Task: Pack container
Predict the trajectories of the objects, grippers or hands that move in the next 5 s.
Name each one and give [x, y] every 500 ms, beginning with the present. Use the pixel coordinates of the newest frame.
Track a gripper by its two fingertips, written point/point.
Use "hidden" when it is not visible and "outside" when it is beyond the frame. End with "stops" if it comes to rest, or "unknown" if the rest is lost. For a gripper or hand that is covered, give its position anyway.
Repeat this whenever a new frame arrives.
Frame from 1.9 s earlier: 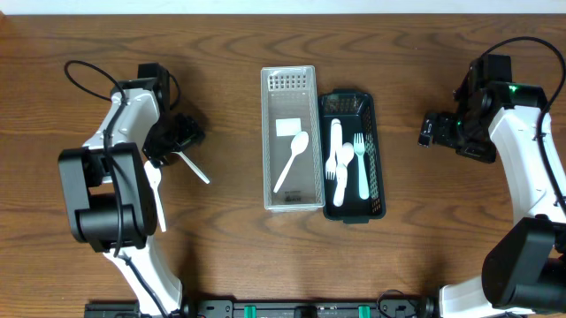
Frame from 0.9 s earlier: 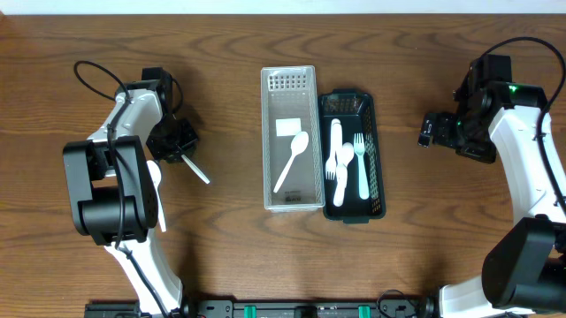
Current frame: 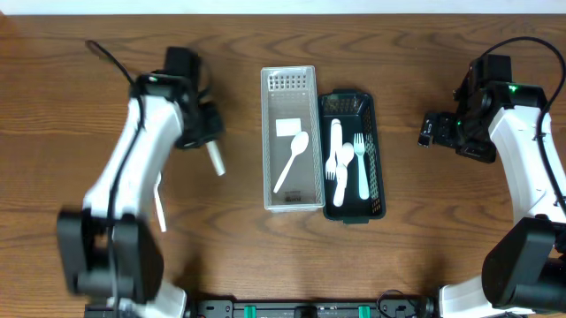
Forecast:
white plastic spoon: [209, 139] [294, 144] [293, 153] [291, 161] [289, 168] stops
robot's left gripper: [210, 134]/[211, 134] [293, 138]/[294, 138] [283, 150]/[297, 152] [236, 127]/[266, 129] [125, 153]/[167, 136] [133, 191]/[168, 171] [142, 196]/[176, 177] [141, 195]/[175, 176] [141, 202]/[175, 184] [145, 206]/[177, 190] [156, 200]/[166, 195]
robot's right gripper: [421, 140]/[464, 152] [421, 140]/[464, 153] [421, 140]/[464, 153] [421, 144]/[464, 153] [420, 146]/[464, 155] [419, 149]/[463, 159] [418, 153]/[462, 163] [418, 157]/[462, 167] stops

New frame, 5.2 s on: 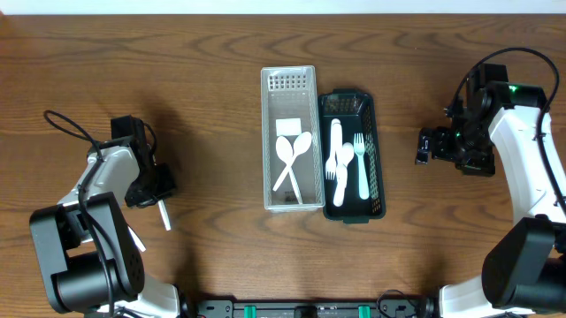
white plastic spoon: [158, 193] [159, 192] [200, 163] [241, 135] [288, 152] [292, 159] stops
white plastic spoon: [293, 160] [293, 160] [293, 160] [293, 160] [293, 163] [295, 177] stops
robot's left gripper: [157, 199]/[164, 196] [160, 197]/[161, 196] [165, 189]/[166, 189] [244, 131]/[245, 131] [287, 156]/[289, 156] [269, 143]/[296, 151] [74, 176]/[120, 142] [73, 219]/[101, 179] [103, 232]/[128, 196] [109, 234]/[135, 201] [118, 222]/[131, 206]

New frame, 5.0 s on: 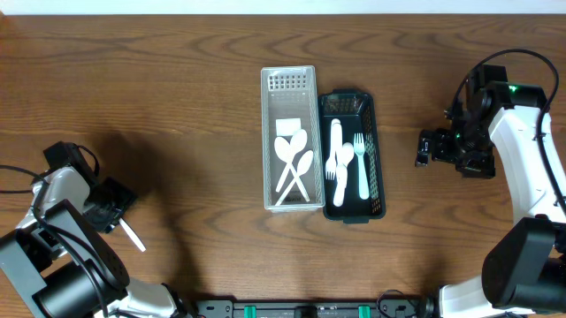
white plastic spoon: [121, 221] [124, 217] [137, 205] [158, 189] [244, 162] [291, 157] [296, 164] stops
robot's left gripper: [118, 222]/[131, 206] [122, 217]/[127, 211] [124, 215]/[125, 214] [150, 198]/[150, 197] [256, 132]/[257, 132] [295, 150]/[296, 150] [267, 132]/[297, 139] [161, 97]/[210, 88] [138, 100]/[187, 87] [120, 137]/[171, 121] [134, 199]/[181, 186]
robot's right gripper: [416, 163]/[460, 174] [416, 163]/[460, 174] [416, 163]/[460, 174] [416, 163]/[460, 174] [416, 165]/[460, 175] [416, 165]/[460, 175] [416, 164]/[460, 175] [393, 90]/[435, 93] [406, 69]/[451, 68] [427, 103]/[481, 101] [415, 170]/[467, 167]

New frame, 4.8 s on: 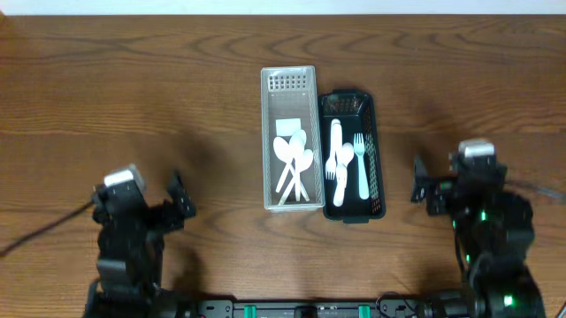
robot's left gripper: [125, 184]/[175, 170] [137, 199]/[184, 188] [136, 198]/[185, 189] [136, 198]/[185, 189] [136, 198]/[185, 189] [136, 198]/[185, 189] [136, 198]/[185, 189] [136, 198]/[185, 189] [138, 213]/[186, 204] [143, 181]/[190, 174] [150, 181]/[196, 177]
robot's right gripper: [417, 156]/[470, 152] [418, 173]/[468, 176] [431, 172]/[480, 183] [428, 187]/[476, 198] [429, 198]/[478, 208] [426, 169]/[474, 174] [415, 174]/[461, 177] stops

